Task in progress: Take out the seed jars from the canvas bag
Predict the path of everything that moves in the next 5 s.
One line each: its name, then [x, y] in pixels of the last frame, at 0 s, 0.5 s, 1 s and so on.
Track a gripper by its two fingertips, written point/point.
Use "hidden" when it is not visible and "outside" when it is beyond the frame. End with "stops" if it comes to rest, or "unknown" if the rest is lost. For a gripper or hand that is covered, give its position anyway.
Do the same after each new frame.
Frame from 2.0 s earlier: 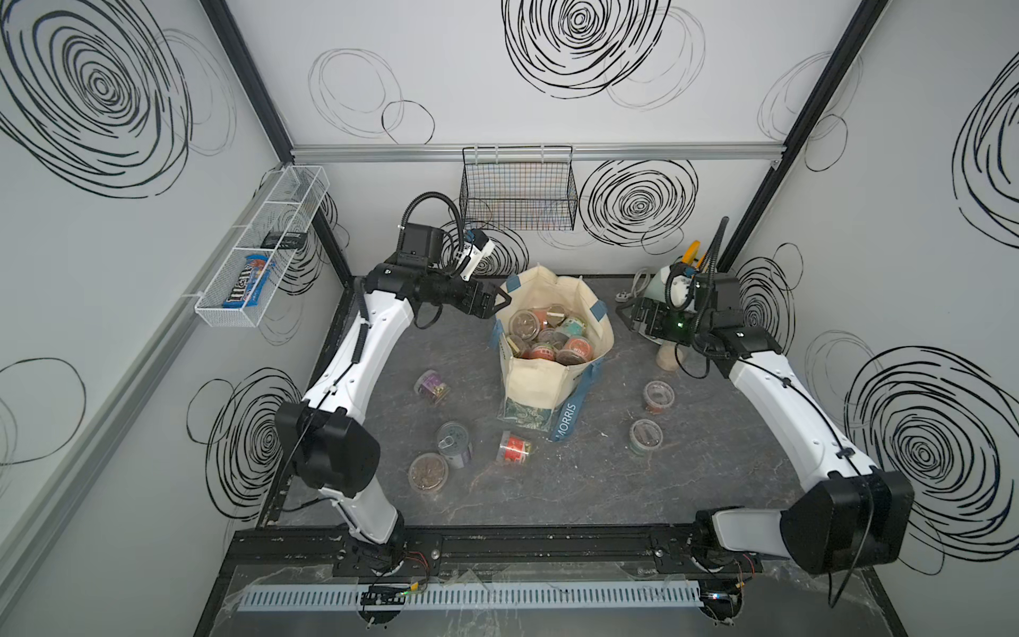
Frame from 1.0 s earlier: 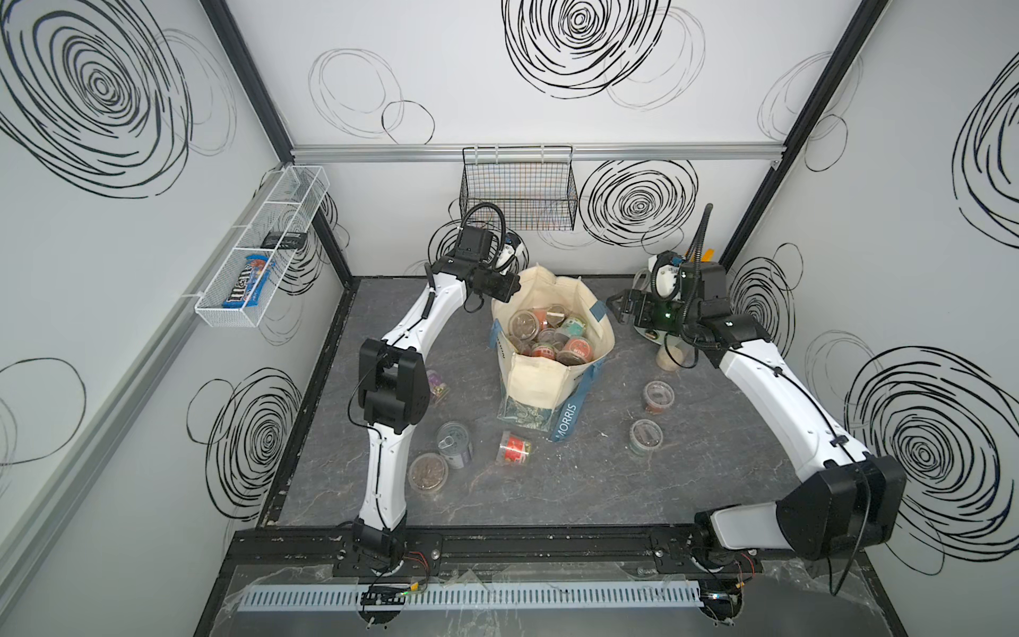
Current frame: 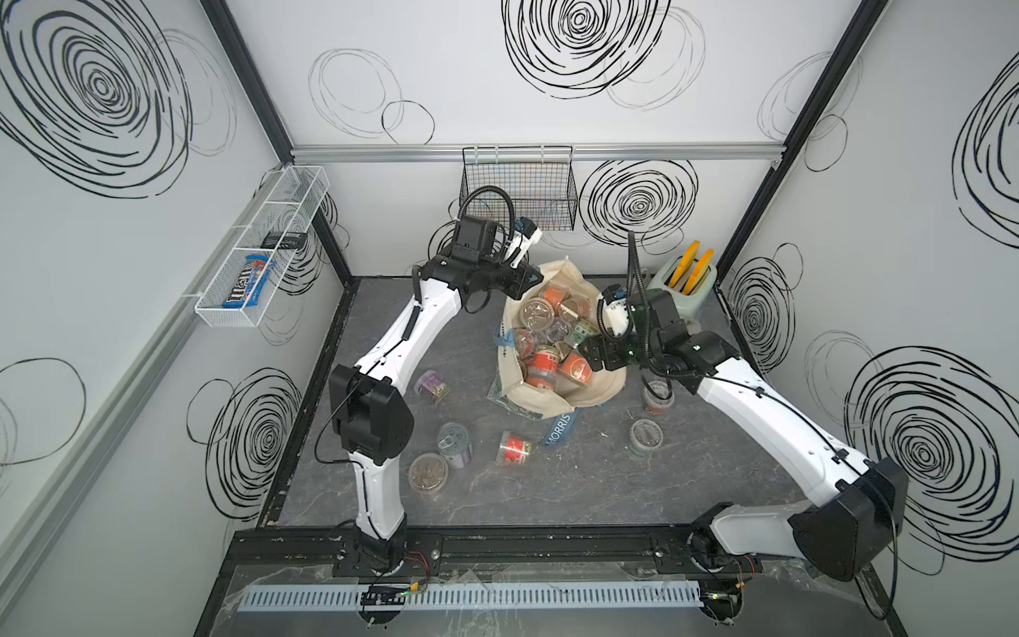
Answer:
orange-label jar of brown seeds: [575, 371] [571, 375] [571, 375] [573, 373] [574, 372] [579, 368] [590, 360] [609, 357] [618, 379] [627, 402] [602, 428]
dark seed jar with red label: [557, 331] [557, 333] [559, 333] [560, 334] [560, 334] [561, 336] [564, 349] stops
robot's right gripper: [580, 348]/[613, 338] [567, 363]/[604, 367] [568, 358]/[600, 375] [564, 363]/[594, 380] [569, 365]/[591, 378] [574, 361]/[595, 373] [583, 357]/[604, 369] [602, 352]/[624, 366] [637, 356]/[656, 375] [629, 390]/[646, 410] [594, 418]/[614, 436]

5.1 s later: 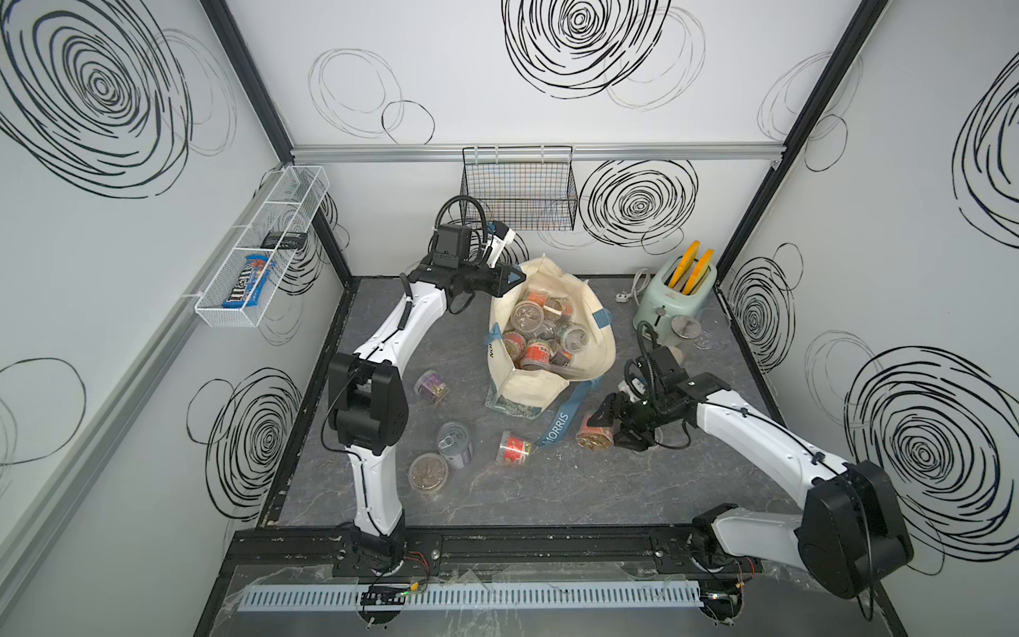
orange-label jar of brown seeds: [596, 433] [594, 449] [594, 441] [600, 440] [615, 442] [608, 441] [606, 440] [613, 442] stops
robot's right gripper: [588, 425]/[609, 443] [586, 439]/[609, 457] [589, 426]/[615, 446] [583, 410]/[615, 412] [583, 386]/[617, 366] [568, 336]/[602, 329] [559, 361]/[589, 335] [570, 372]/[594, 341] [572, 368]/[589, 340] stops

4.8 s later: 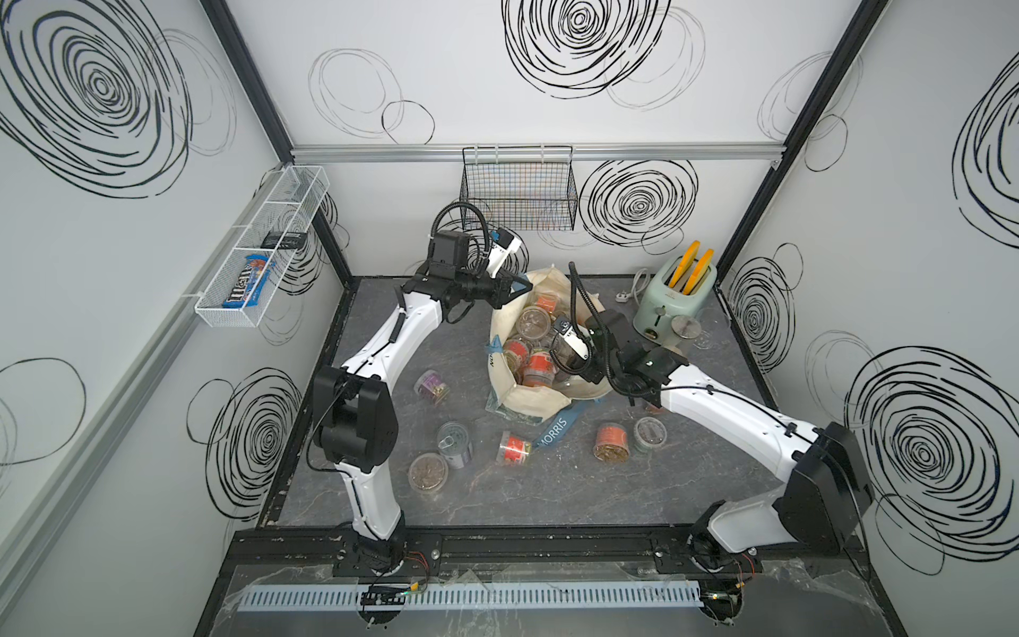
green-label seed jar: [565, 352] [569, 366] [561, 405] [560, 433] [566, 445] [571, 456] [569, 462] [567, 467] [554, 474] [553, 476] [562, 475]
robot's right gripper: [572, 357]/[591, 333] [570, 376]/[591, 354] [554, 438]/[572, 422] [561, 452]/[582, 441] [569, 460]/[588, 451] [569, 486]/[590, 479] [569, 490]/[591, 484] [566, 486]/[595, 476] [572, 417]/[602, 404] [545, 337]/[579, 336] [520, 335]/[558, 335]

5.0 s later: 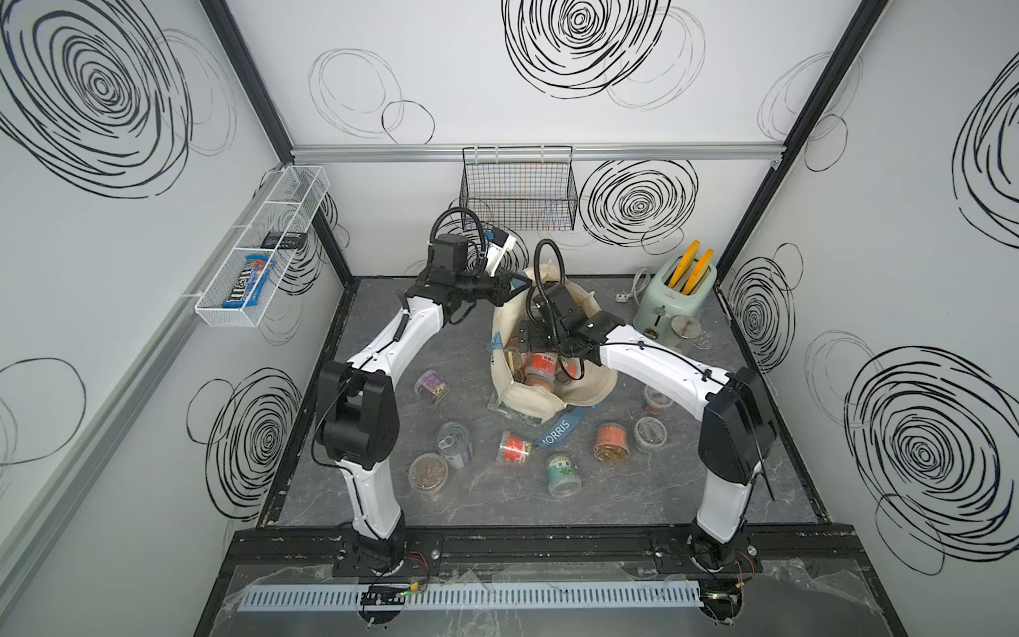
clear-lidded jar of tan seeds: [533, 328] hidden hidden [535, 322] [537, 321] [559, 324] [568, 343] [572, 355] hidden hidden hidden
robot's right gripper: [520, 335]/[558, 335] [519, 328]/[556, 323] [521, 325]/[553, 320] [522, 323]/[552, 318] [525, 316]/[555, 314] [565, 321]/[595, 323] [616, 344]/[644, 353] [555, 353]/[592, 361] [548, 346]/[589, 353] [556, 355]/[596, 360] [558, 351]/[598, 358]

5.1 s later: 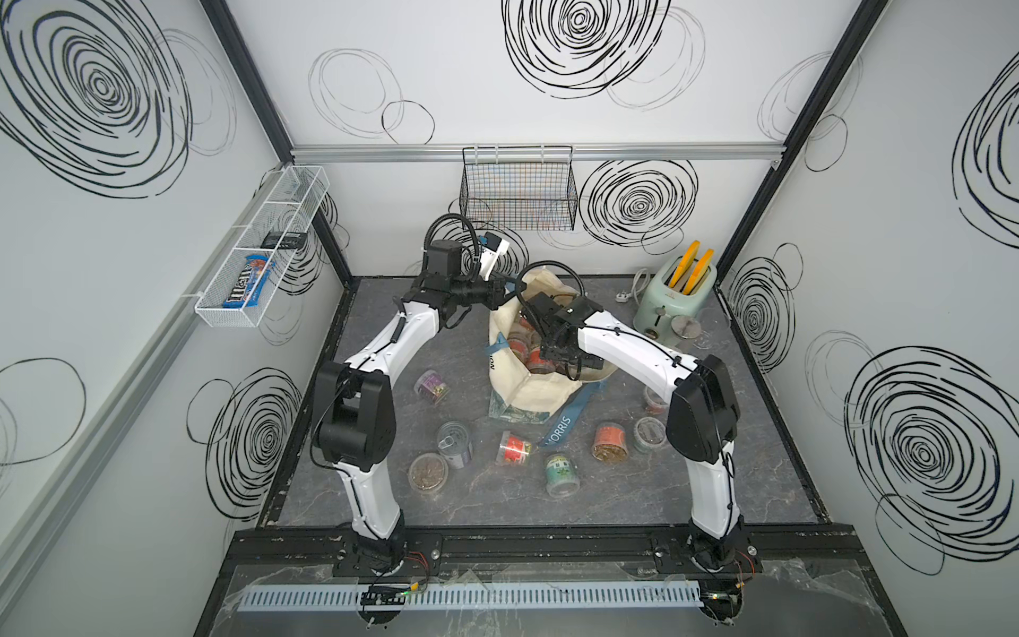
clear-lidded jar of tan seeds: hidden hidden hidden hidden [584, 312] [627, 335] [643, 361] [629, 373] [622, 379] [619, 385] [616, 390]
robot's right gripper: [558, 349]/[597, 357] [554, 338]/[591, 350] [561, 342]/[594, 354] [558, 337]/[589, 347] [561, 318]/[595, 331] [634, 312]/[667, 332] [636, 351]/[665, 371] [614, 357]/[640, 376] [605, 374]/[632, 393] [608, 353]/[639, 375] [595, 309]/[631, 316]

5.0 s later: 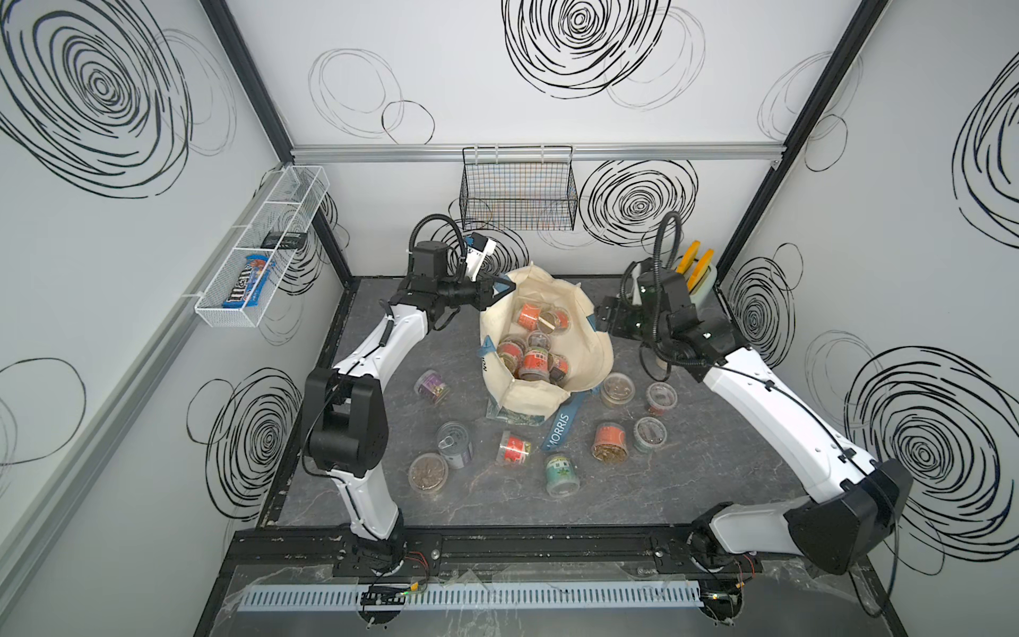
robot's right gripper: [595, 309]/[631, 316] [532, 336]/[567, 322] [525, 333]/[561, 324] [536, 333]/[572, 328] [544, 320]/[582, 320] [551, 333]/[588, 338] [543, 323]/[573, 330] [540, 320]/[569, 325] [533, 316]/[561, 312] [539, 325]/[567, 312] [539, 337]/[561, 322]

